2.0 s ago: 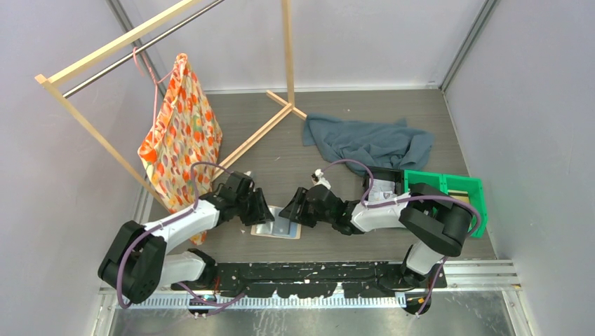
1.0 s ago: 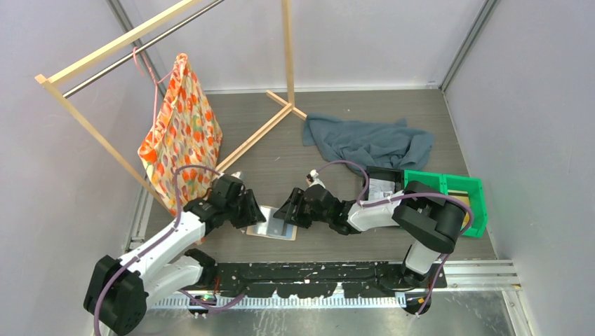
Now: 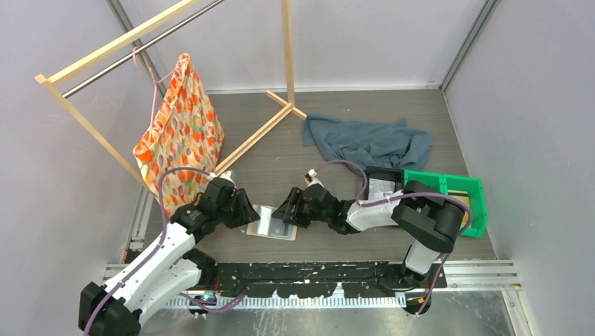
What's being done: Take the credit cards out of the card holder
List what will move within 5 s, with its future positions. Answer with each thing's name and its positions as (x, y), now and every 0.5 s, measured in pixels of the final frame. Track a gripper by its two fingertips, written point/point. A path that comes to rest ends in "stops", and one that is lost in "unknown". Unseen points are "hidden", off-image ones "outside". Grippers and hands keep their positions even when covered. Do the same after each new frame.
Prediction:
robot's left gripper: (250, 220)/(258, 216) (249, 220)/(258, 217) (248, 220)/(256, 217) (246, 215)/(255, 212) (247, 216)/(256, 213) (247, 217)/(256, 214) (246, 216)/(255, 213) (269, 223)/(277, 221) (269, 218)/(277, 216) (261, 221)/(269, 218) (260, 222)/(268, 219)
robot's right gripper: (273, 216)/(283, 220) (275, 218)/(286, 222) (265, 215)/(276, 218) (266, 212)/(278, 215) (270, 216)/(281, 219) (259, 214)/(270, 217) (240, 203)/(251, 207) (286, 201)/(297, 206) (289, 211)/(299, 217) (279, 212)/(286, 218) (282, 218)/(282, 218)

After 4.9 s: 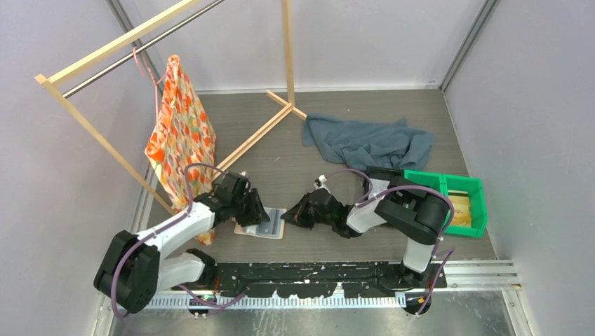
tan card holder with clear sleeves: (260, 222) (274, 227) (288, 228) (295, 228) stops
robot's left gripper: (261, 222)/(268, 218) (272, 226)/(279, 223) (295, 229)/(303, 227) (289, 217)/(297, 216) (271, 222)/(279, 220) (292, 218)/(300, 216) (303, 221)/(310, 219) (301, 223)/(308, 221) (278, 224)/(286, 223) (289, 223)/(299, 224) (296, 223)/(305, 225)
robot's right gripper: (282, 217)/(282, 218) (296, 224)/(296, 224) (308, 220)/(308, 220) (313, 218)/(313, 218) (306, 215)/(307, 215) (310, 216)/(310, 217) stops

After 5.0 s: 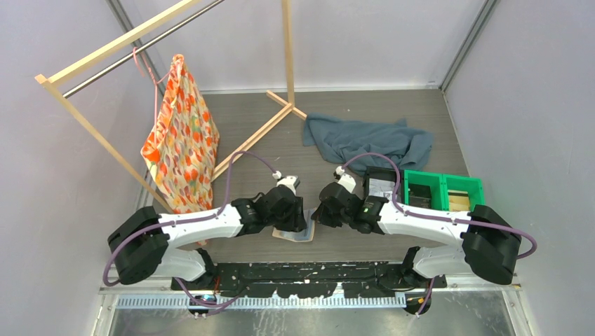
robot's left gripper: (296, 223)/(306, 225) (292, 223)/(302, 223) (279, 219)/(289, 219) (297, 226)/(310, 233) (296, 222)/(308, 234) (291, 220)/(303, 233) (293, 223)/(304, 237) (292, 223)/(303, 238) (288, 224)/(299, 237) (279, 217)/(293, 229) (277, 217)/(292, 229)

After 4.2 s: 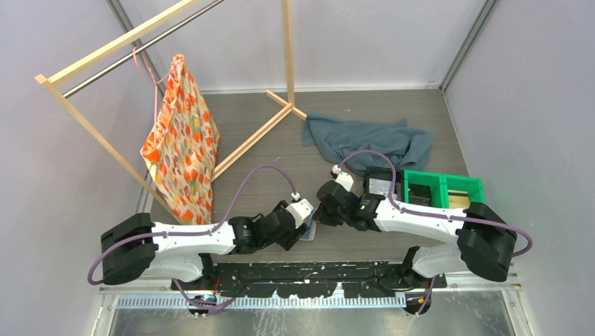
tan card holder with clear sleeves: (295, 224) (297, 223) (299, 223) (301, 223) (307, 223) (306, 222) (302, 222) stops
robot's left gripper: (285, 220)/(297, 233) (278, 216)/(292, 228) (278, 218)/(292, 230) (279, 218)/(294, 230) (284, 214)/(298, 223) (293, 216)/(294, 216) (289, 221)/(290, 221) (289, 219)/(289, 219) (278, 218)/(279, 219) (280, 216)/(281, 216) (285, 218)/(286, 218)
robot's right gripper: (315, 218)/(315, 218) (314, 217)/(315, 217) (317, 218)/(317, 218) (321, 219)/(321, 219) (329, 216)/(339, 217) (313, 211)/(320, 214) (300, 214)/(304, 217) (300, 216)/(303, 219) stops

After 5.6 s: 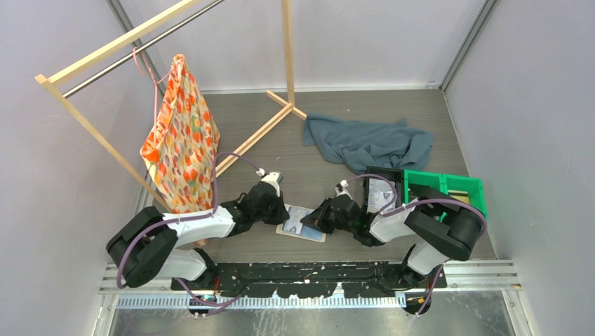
tan card holder with clear sleeves: (302, 223) (306, 224) (309, 225) (309, 225) (310, 225) (312, 225) (314, 225) (312, 226) (304, 226) stops
silver credit card: (294, 220) (297, 221) (300, 222) (300, 224) (301, 223) (303, 223) (307, 223) (304, 224) (295, 225) stops
robot's left gripper: (288, 216)/(288, 216) (289, 215)/(290, 216) (290, 217)/(290, 217) (290, 223)/(290, 223) (295, 222)/(296, 222) (296, 221)/(297, 221) (299, 219)/(300, 219) (296, 219)/(296, 219) (278, 225)/(278, 225) (280, 225)/(280, 225) (285, 223)/(285, 223)
robot's right gripper: (302, 221)/(302, 221) (307, 222)/(307, 222) (311, 220)/(311, 221) (312, 221)/(314, 223) (309, 221)/(310, 222) (312, 221)/(312, 222) (316, 221)/(317, 221) (316, 221)/(319, 223) (304, 219)/(304, 219) stops

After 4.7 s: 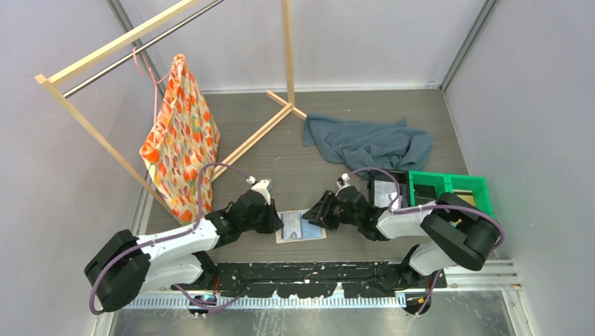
silver credit card: (292, 226) (295, 225) (295, 225) (300, 225) (301, 226) (301, 225) (318, 213) (343, 197) (368, 182) (373, 188) (379, 193)
robot's left gripper: (282, 223)/(282, 223) (286, 222)/(287, 222) (285, 220)/(285, 220) (285, 219)/(285, 219) (285, 219)/(286, 219) (286, 218)/(287, 218) (285, 219)/(285, 219) (274, 222)/(275, 222) (270, 213)/(271, 214) stops
robot's right gripper: (303, 216)/(309, 220) (300, 220)/(303, 222) (303, 221)/(303, 221) (309, 222)/(309, 222) (304, 220)/(310, 224) (306, 223)/(307, 223) (316, 222)/(317, 222) (339, 216)/(339, 216) (375, 180)/(375, 180) (397, 180)/(398, 180) (395, 193)/(395, 193)

